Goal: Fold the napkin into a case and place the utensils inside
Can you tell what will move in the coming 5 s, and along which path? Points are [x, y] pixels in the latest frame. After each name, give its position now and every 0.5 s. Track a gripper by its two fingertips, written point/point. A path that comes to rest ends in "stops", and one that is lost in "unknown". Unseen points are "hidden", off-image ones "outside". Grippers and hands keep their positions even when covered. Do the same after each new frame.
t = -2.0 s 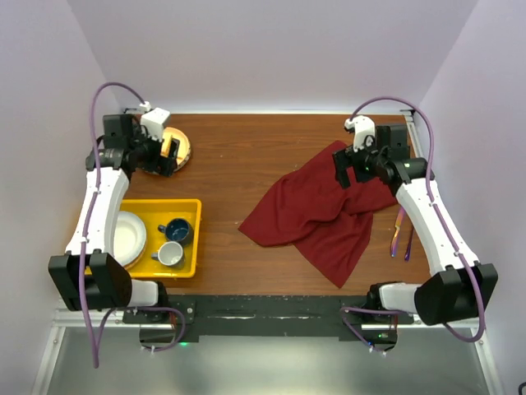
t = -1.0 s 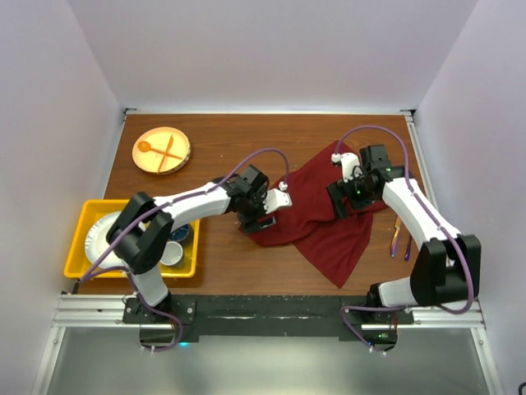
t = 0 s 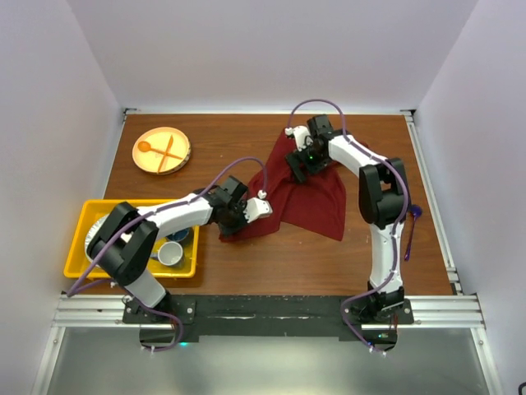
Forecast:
dark red cloth napkin: [297, 185] [297, 185] [297, 185] [297, 184] [296, 183] [296, 183] [300, 177] [297, 160] [253, 168] [236, 171] [235, 171]
robot's left gripper: [234, 231]/[234, 231] [226, 205]/[230, 215] [226, 216]/[229, 228] [226, 222]/[228, 234] [221, 242]/[218, 253] [223, 234]/[220, 243] [226, 227]/[226, 227] [214, 91]/[214, 91] [215, 121]/[215, 121] [188, 132]/[188, 132] [184, 137]/[184, 137]
robot's right gripper: [298, 181]/[316, 168] [333, 207]/[346, 188] [337, 238]/[340, 227] [339, 234]/[339, 234] [342, 225]/[342, 225] [342, 224]/[342, 224] [344, 207]/[344, 207] [417, 78]/[417, 78] [351, 144]/[371, 127] [272, 195]/[280, 186] [229, 198]/[237, 193]

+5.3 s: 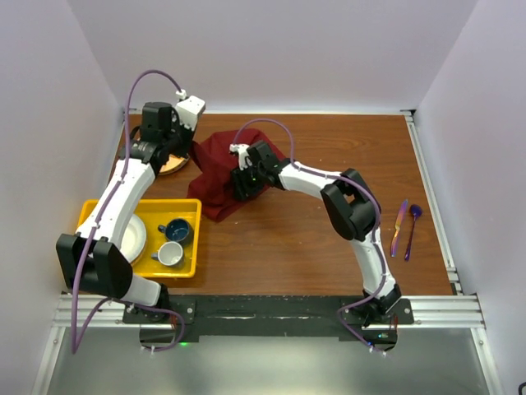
dark red cloth napkin: [235, 170] [251, 174] [255, 175] [256, 175] [256, 174] [256, 177] [256, 182] [259, 193] stops
robot's left gripper: [188, 143]/[188, 143] [194, 171]/[194, 171] [197, 178]/[197, 178] [197, 177]/[197, 177] [197, 178]/[197, 178] [197, 179]/[197, 179] [197, 175]/[197, 175] [200, 184]/[200, 184] stops
robot's right gripper: [236, 197]/[244, 192] [295, 185]/[303, 180] [275, 192]/[283, 187] [277, 199]/[285, 195] [278, 197]/[283, 194] [281, 190]/[281, 190] [289, 172]/[289, 172] [296, 208]/[298, 205] [292, 216]/[303, 204] [290, 209]/[297, 202] [290, 209]/[297, 204]

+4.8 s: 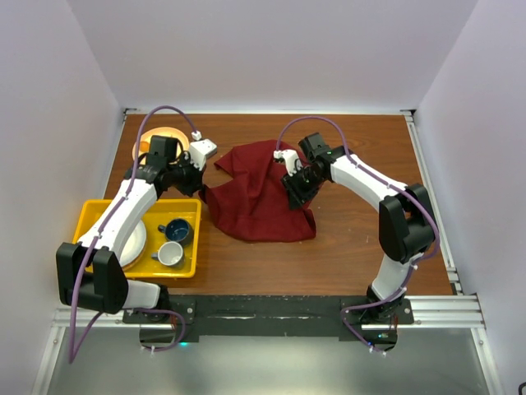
dark red cloth napkin: [260, 194] [260, 194] [260, 194] [260, 193] [265, 187] [272, 171] [297, 115] [319, 158] [285, 208] [278, 213] [278, 211]
robot's left gripper: [202, 186]/[202, 186] [202, 186]/[202, 186] [202, 186]/[202, 186] [202, 186]/[202, 186] [202, 186]/[202, 186] [201, 160]/[201, 160] [182, 83]/[182, 83] [154, 79]/[154, 79] [206, 118]/[206, 118] [217, 128]/[228, 135] [210, 150]/[220, 161]
robot's right gripper: [290, 208]/[295, 204] [295, 215]/[302, 210] [297, 219]/[304, 214] [291, 215]/[297, 212] [290, 211]/[293, 210] [326, 151]/[326, 151] [406, 71]/[406, 71] [484, 86]/[484, 86] [357, 121]/[357, 121] [321, 122]/[342, 112] [323, 171]/[342, 158]

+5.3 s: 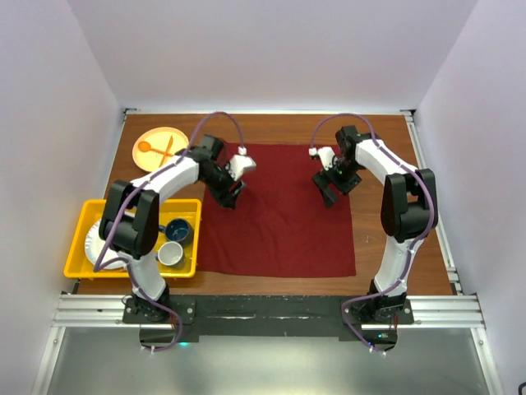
robot's left gripper: [226, 195]/[233, 206] [242, 210]/[247, 220] [238, 208]/[244, 217] [222, 205]/[229, 213] [220, 210]/[227, 219] [219, 113]/[239, 130] [211, 109]/[232, 117] [214, 135]/[221, 137] [212, 139]/[219, 141] [210, 142]/[217, 144] [210, 144]/[216, 146]
robot's right gripper: [328, 207]/[343, 194] [344, 211]/[360, 198] [341, 191]/[357, 179] [323, 197]/[336, 187] [332, 203]/[347, 193] [322, 132]/[344, 121] [325, 122]/[347, 112] [339, 142]/[356, 138] [341, 145]/[351, 143] [346, 144]/[349, 143] [347, 143]/[347, 143]

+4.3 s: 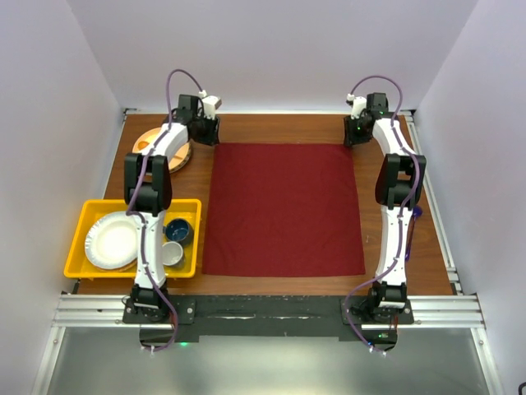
dark red cloth napkin: [284, 211] [284, 210] [284, 210] [284, 210] [284, 209] [284, 204] [284, 212] [292, 199] [295, 197] [295, 202] [295, 207]
robot's left gripper: [211, 140]/[218, 142] [210, 145]/[216, 147] [213, 141]/[219, 143] [217, 142]/[220, 143] [222, 140]/[222, 140] [223, 130]/[223, 130] [221, 185]/[221, 185] [236, 183]/[236, 183] [230, 184]/[230, 184] [226, 230]/[226, 230] [226, 230]/[226, 230]
robot's right gripper: [344, 144]/[350, 143] [347, 143]/[347, 143] [346, 143]/[346, 143] [346, 143]/[346, 143] [346, 142]/[346, 142] [348, 135]/[348, 135] [345, 181]/[345, 181] [342, 173]/[342, 173] [360, 164]/[360, 164] [365, 209]/[365, 209] [372, 203]/[372, 203]

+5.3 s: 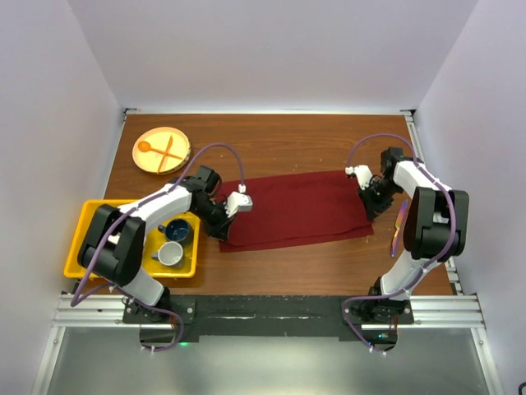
robot's left gripper: [227, 239]/[227, 239] [226, 234]/[226, 234] [225, 226]/[225, 226] [228, 225]/[228, 225] [228, 233]/[228, 233] [224, 231]/[224, 231] [222, 229]/[222, 229] [219, 225]/[219, 225] [215, 227]/[215, 227] [213, 229]/[213, 229] [213, 231]/[213, 231]
robot's right gripper: [369, 219]/[369, 219] [367, 222]/[367, 222] [366, 223]/[366, 223] [360, 224]/[360, 224] [358, 233]/[358, 233] [360, 233]/[360, 233] [361, 231]/[361, 231] [363, 224]/[363, 224] [361, 227]/[361, 227] stops

